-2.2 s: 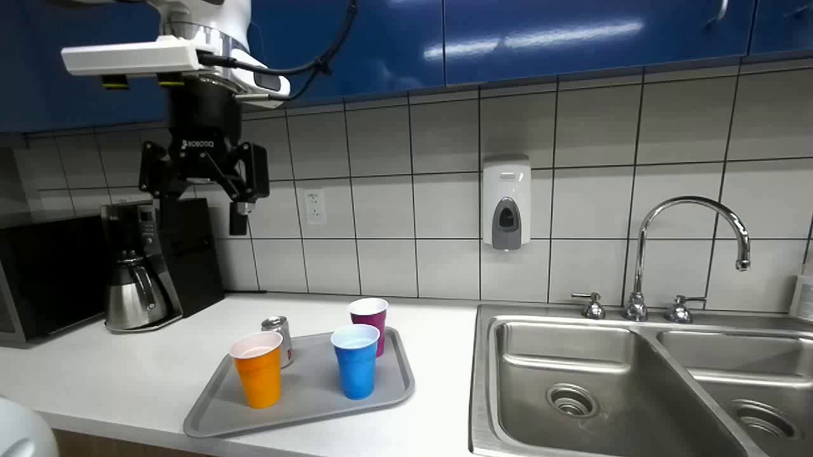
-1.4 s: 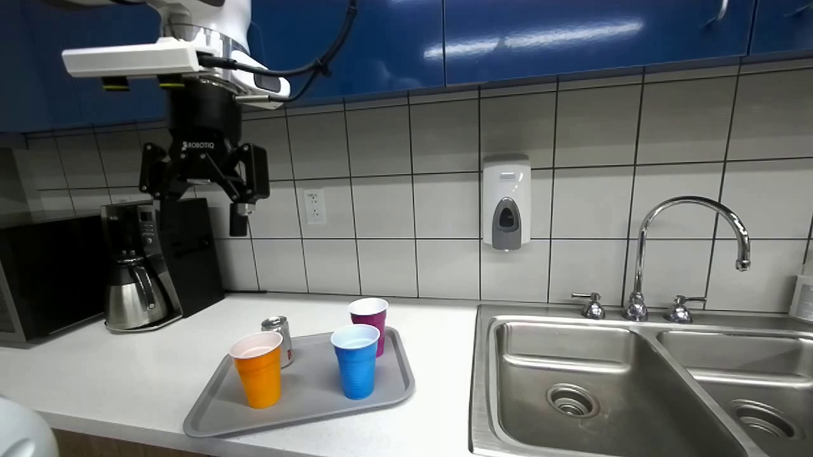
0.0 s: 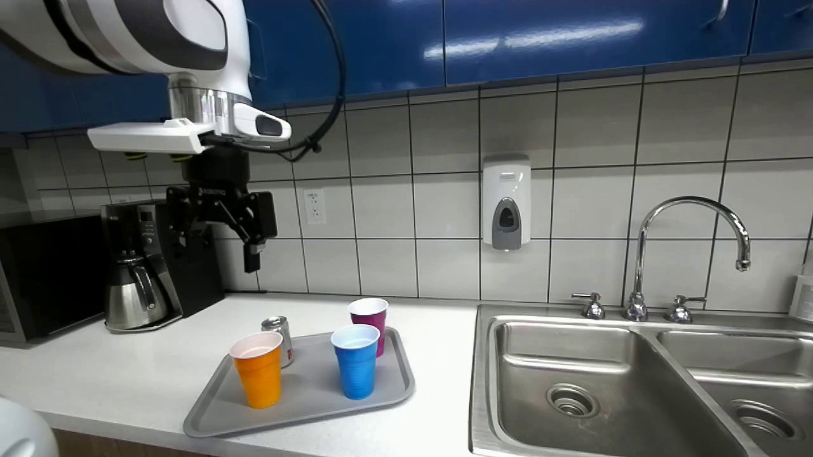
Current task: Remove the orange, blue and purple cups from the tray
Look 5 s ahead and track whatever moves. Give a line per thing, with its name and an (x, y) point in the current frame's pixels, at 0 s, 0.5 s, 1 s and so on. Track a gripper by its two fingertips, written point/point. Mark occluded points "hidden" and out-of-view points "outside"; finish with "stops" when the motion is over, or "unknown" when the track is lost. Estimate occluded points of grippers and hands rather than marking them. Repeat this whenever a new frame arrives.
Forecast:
orange cup: (258, 369) (258, 369) (258, 369) (258, 369) (258, 369) (258, 369) (258, 369) (260, 369) (265, 370) (264, 357) (254, 331)
gripper: (254, 269)/(199, 264) (268, 283)/(218, 278) (279, 305)/(231, 299) (283, 322)/(238, 317) (284, 345)/(241, 341) (290, 356)/(249, 352) (296, 359)/(258, 356) (295, 366)/(271, 363) (287, 364)/(284, 364) (284, 355)/(281, 354) (273, 322)/(271, 322)

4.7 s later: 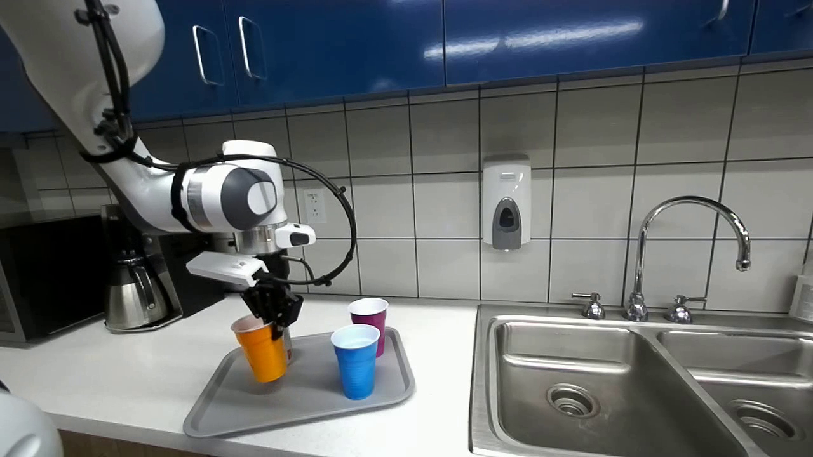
orange cup: (262, 347) (243, 322) (205, 314) (164, 317) (133, 327) (127, 344) (121, 360) (118, 368) stops
gripper: (279, 339)/(277, 339) (262, 314)/(260, 313) (226, 306)/(223, 306) (182, 308)/(180, 308) (148, 316)/(146, 315) (144, 333)/(143, 332) (133, 351)/(131, 350) (131, 358)/(129, 358) (128, 365)/(123, 361) (129, 363)/(114, 350) (126, 353)/(112, 336)

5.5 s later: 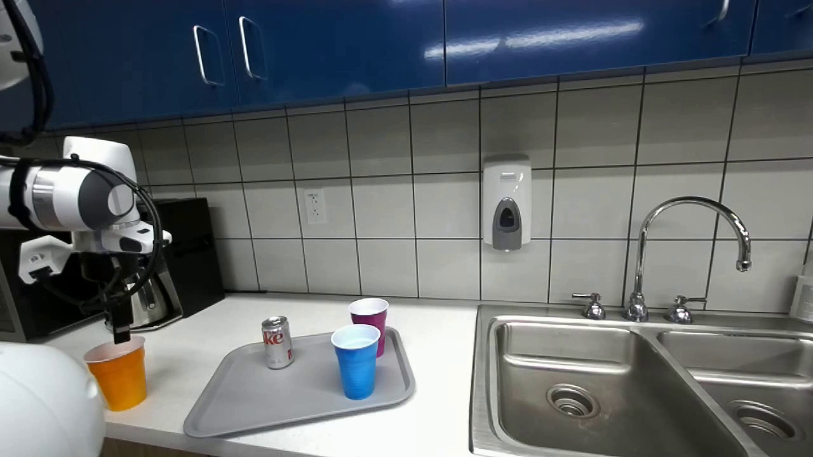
gripper: (126, 339)/(114, 319) (143, 321)/(129, 300) (198, 314)/(179, 295) (242, 310)/(222, 291) (276, 310)/(254, 291) (311, 312)/(288, 293) (338, 319)/(314, 301) (349, 331)/(323, 313) (356, 342)/(330, 325) (351, 352)/(336, 342) (348, 350)/(347, 350)

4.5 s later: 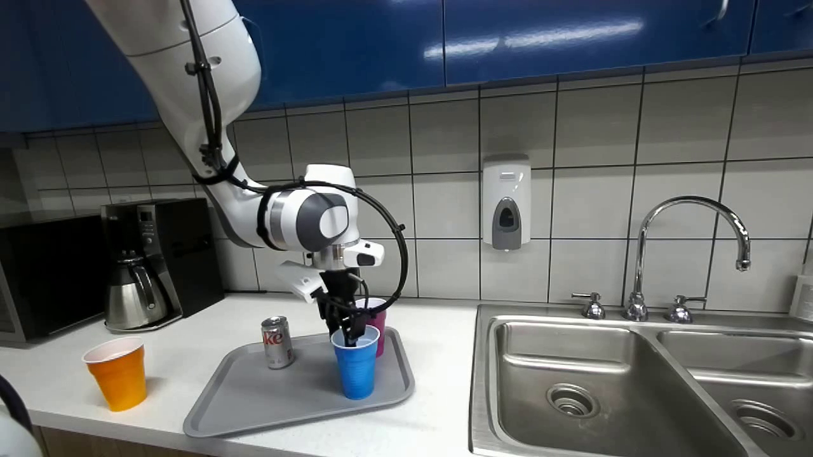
blue cup: (356, 361) (357, 359) (362, 349) (372, 338) (385, 335) (402, 347) (417, 359) (425, 372) (425, 386) stops
gripper: (352, 352)/(335, 341) (347, 351)/(346, 350) (351, 341)/(351, 341) (360, 324)/(359, 324) (375, 327)/(375, 326) (392, 338)/(391, 338) (409, 349)/(408, 349) (414, 361)/(414, 361) (413, 374)/(412, 374) (420, 382)/(406, 373) (429, 379)/(398, 360)

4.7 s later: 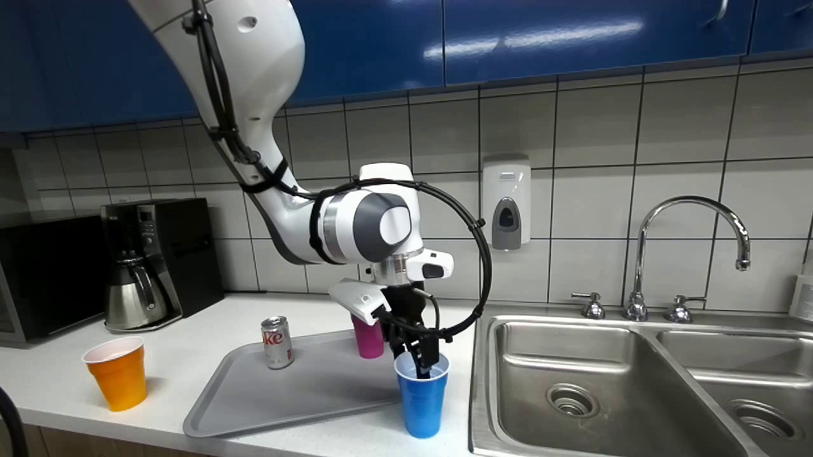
purple cup: (368, 326) (368, 326) (368, 326) (368, 326) (368, 326) (368, 326) (368, 326) (372, 326) (375, 324) (380, 317) (388, 304)
gripper: (425, 383)/(402, 369) (429, 371)/(397, 352) (423, 347)/(392, 329) (410, 324)/(381, 309) (401, 314)/(374, 300) (397, 321)/(371, 308) (395, 330)/(370, 318) (391, 330)/(380, 325) (389, 326)/(388, 325) (389, 316)/(388, 315) (399, 302)/(398, 301)

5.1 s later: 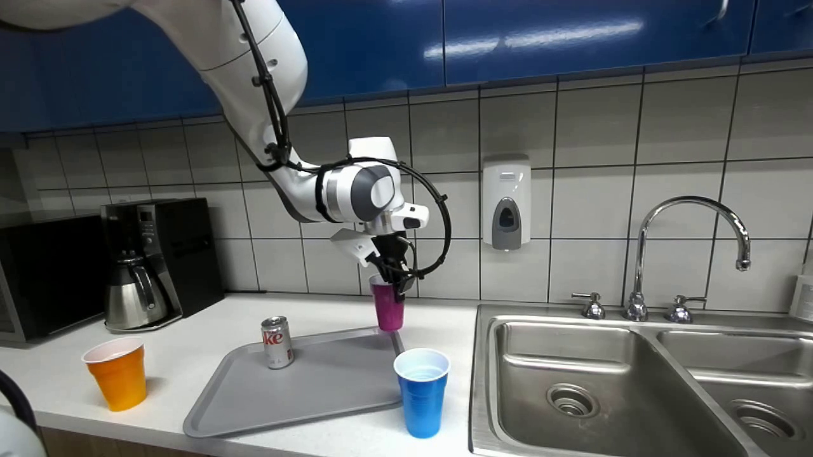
purple cup: (389, 302) (404, 306) (418, 312) (422, 323) (428, 329) (432, 331) stops
gripper: (401, 302)/(400, 301) (420, 307)/(419, 306) (433, 313)/(431, 312) (435, 326)/(434, 325) (441, 331)/(439, 330) (448, 334)/(436, 327) (457, 330)/(432, 315) (454, 316)/(429, 302) (437, 309)/(411, 296) (404, 296)/(379, 284) (351, 286)/(327, 273)

